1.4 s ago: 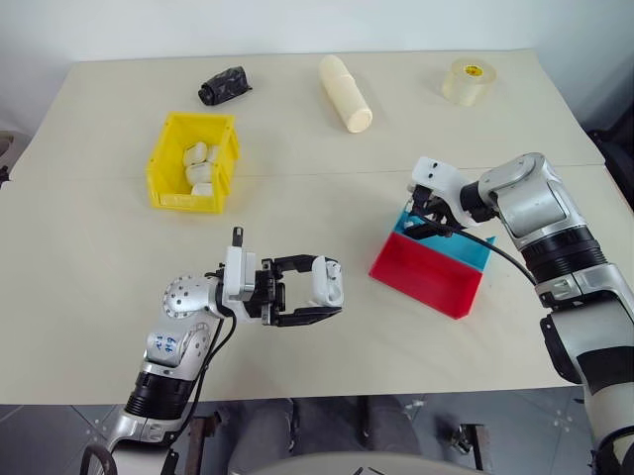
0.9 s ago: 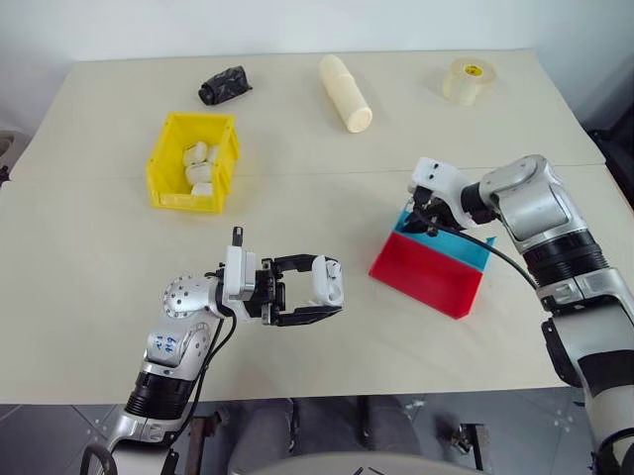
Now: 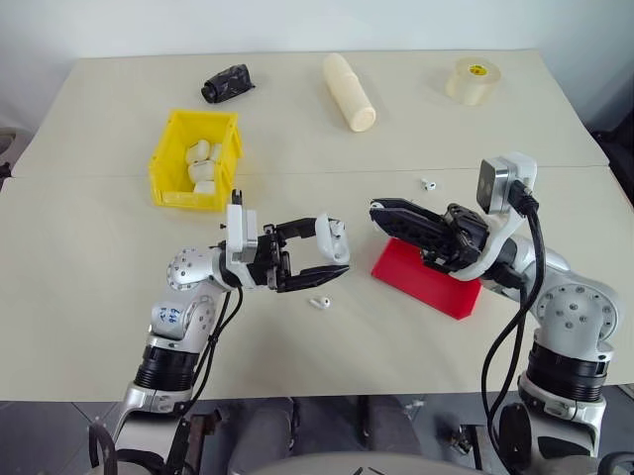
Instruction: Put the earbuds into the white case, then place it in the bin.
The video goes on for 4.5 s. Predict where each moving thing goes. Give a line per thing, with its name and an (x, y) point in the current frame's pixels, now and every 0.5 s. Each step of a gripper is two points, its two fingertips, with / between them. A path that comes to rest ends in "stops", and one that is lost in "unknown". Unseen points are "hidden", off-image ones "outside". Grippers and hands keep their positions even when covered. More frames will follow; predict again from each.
white earbud charging case: (333, 239) (340, 225) (341, 219) (340, 218) (332, 273) (341, 285) (323, 275) (298, 263) (196, 183) (181, 145)
white earbud: (376, 207) (357, 209) (350, 212) (346, 209) (340, 263) hidden hidden hidden hidden hidden
left gripper: (340, 223)/(350, 267) (346, 209)/(359, 252) (347, 205)/(361, 247) (345, 204)/(359, 246) (338, 254)/(341, 297) (345, 264)/(347, 307) (325, 255)/(331, 296) (298, 245)/(308, 285) (186, 179)/(218, 189) (165, 147)/(203, 148)
right gripper: (372, 201)/(369, 211) (354, 204)/(351, 214) (349, 207)/(344, 218) (355, 211)/(346, 241) (399, 237)/(391, 271) (346, 265)/(344, 275) (363, 269)/(361, 280) (404, 267)/(402, 285) (417, 219)/(391, 265) (421, 200)/(387, 248)

